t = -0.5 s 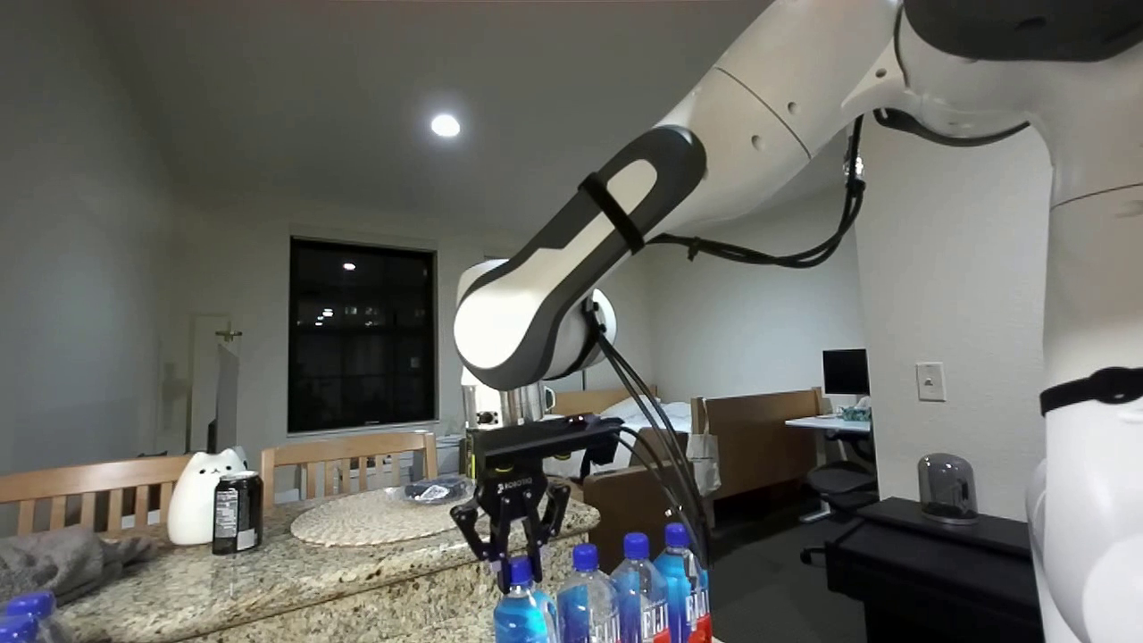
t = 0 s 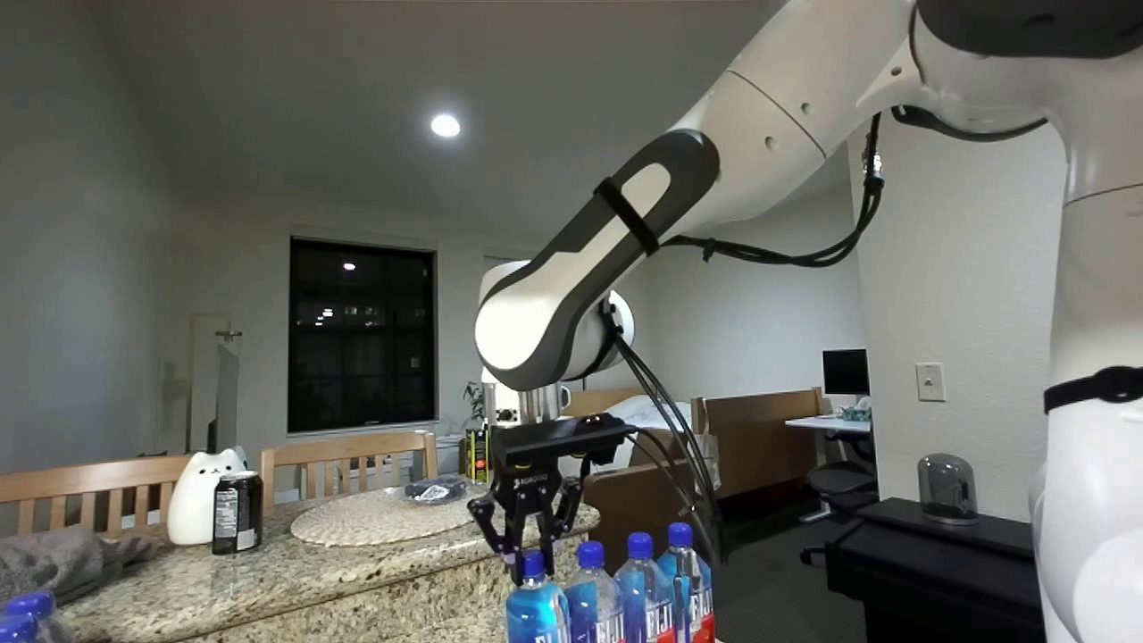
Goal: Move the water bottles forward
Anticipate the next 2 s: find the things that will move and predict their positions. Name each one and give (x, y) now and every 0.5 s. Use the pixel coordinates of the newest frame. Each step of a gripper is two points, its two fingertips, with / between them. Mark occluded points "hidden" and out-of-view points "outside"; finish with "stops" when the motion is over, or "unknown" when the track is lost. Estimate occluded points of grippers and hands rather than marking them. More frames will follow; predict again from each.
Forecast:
gripper: (546, 573)/(520, 581) (544, 576)/(518, 584) (543, 575)/(518, 583) (550, 572)/(518, 582) (564, 552)/(502, 570)

